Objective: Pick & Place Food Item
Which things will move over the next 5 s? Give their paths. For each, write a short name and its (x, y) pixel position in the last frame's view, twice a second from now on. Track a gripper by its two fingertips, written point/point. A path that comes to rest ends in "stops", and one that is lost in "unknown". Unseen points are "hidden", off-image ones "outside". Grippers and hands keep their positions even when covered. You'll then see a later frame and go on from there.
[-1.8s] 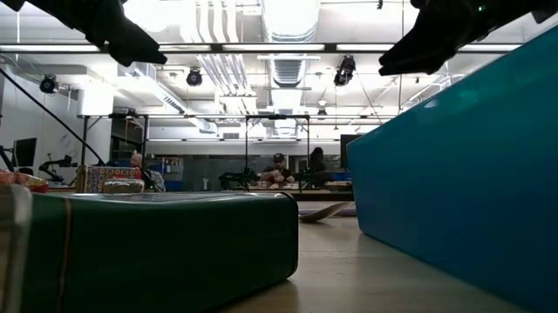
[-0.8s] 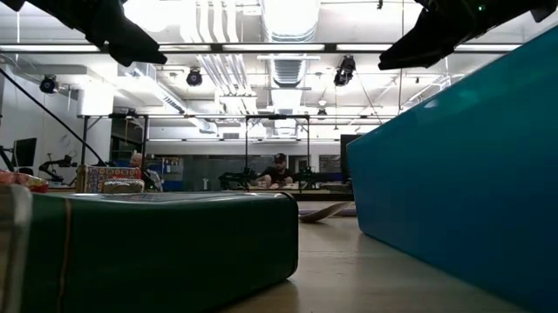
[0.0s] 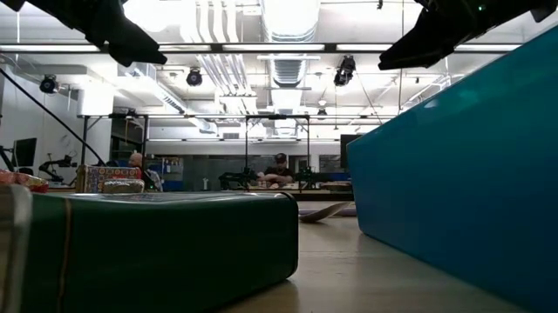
robot's left gripper: (167, 62)/(158, 50) (142, 87)/(139, 66) (129, 100)/(130, 77) (93, 41)/(84, 2) (58, 100)/(39, 85) (48, 140)/(20, 135) (74, 163)/(40, 157) (64, 169)/(20, 158) (46, 201)/outside (44, 208)/outside (28, 226)/outside

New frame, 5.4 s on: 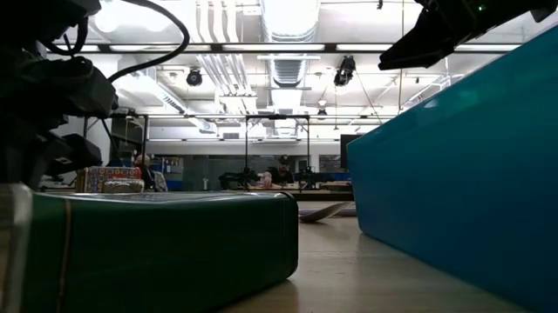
red Maruchan ramen packet: hidden (16, 191) (68, 154) (157, 77) (241, 56) (268, 67) (272, 102) (280, 139) (293, 168) stops
robot's left gripper: (10, 224)/(3, 223) (25, 214)/(22, 213) (136, 139)/(135, 137) (227, 12)/(226, 10) outside outside (331, 53)/(331, 52) (337, 97)/(339, 93) (332, 105)/(343, 86) (308, 39)/(315, 4) outside

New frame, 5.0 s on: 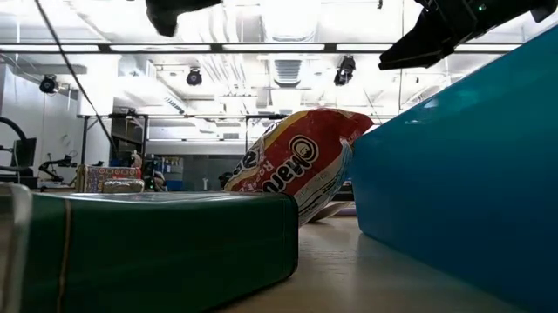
robot's left gripper: outside outside outside outside outside outside (134, 19)/outside (128, 41)/(94, 15) (122, 62)/(87, 41) (117, 73)/(82, 55) (117, 73)/(82, 55)
robot's right gripper: (379, 61)/(378, 68) (379, 61)/(378, 68) (379, 61)/(378, 68) (380, 64)/(377, 66) (378, 53)/(378, 68) (377, 43)/(379, 70) (355, 48)/(353, 80) (329, 48)/(323, 81) (330, 71)/(321, 103) (335, 88)/(332, 119) (336, 97)/(333, 126)

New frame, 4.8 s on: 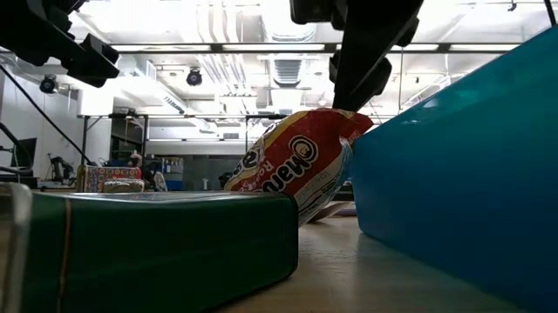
red Maruchan ramen packet: (293, 168) (293, 168) (293, 168) (293, 169) (292, 168) (301, 162) (322, 144) (347, 114) (384, 67) (475, 22) hidden
robot's right gripper: (339, 95)/(335, 124) (334, 119)/(333, 144) (340, 134)/(338, 159) (339, 140)/(336, 156) (331, 147)/(331, 147) (338, 137)/(338, 137) (347, 96)/(347, 96) (358, 62)/(358, 62) (379, 12)/(379, 11) outside outside

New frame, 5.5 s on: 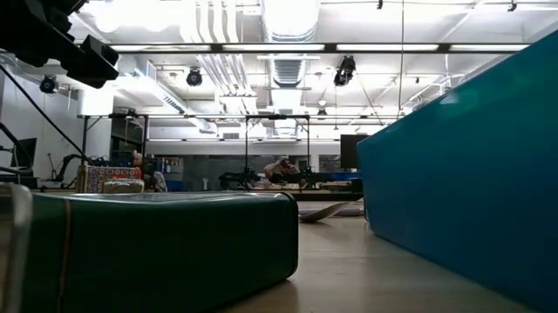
robot's right gripper: outside outside outside outside outside outside outside outside outside (331, 62)/(337, 69) (342, 97)/(351, 98)

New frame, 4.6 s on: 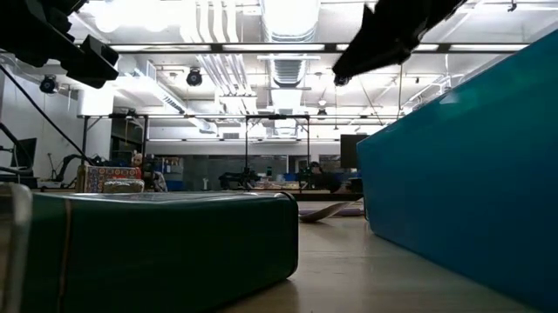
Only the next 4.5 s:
robot's right gripper: (333, 74)/(339, 78) (345, 103)/(354, 105) (358, 134)/(369, 134) (367, 134)/(381, 138) (383, 166)/(398, 167) (369, 169)/(383, 171) (374, 177)/(389, 177) (380, 187)/(399, 187) (372, 164)/(387, 161) (382, 176)/(398, 177)

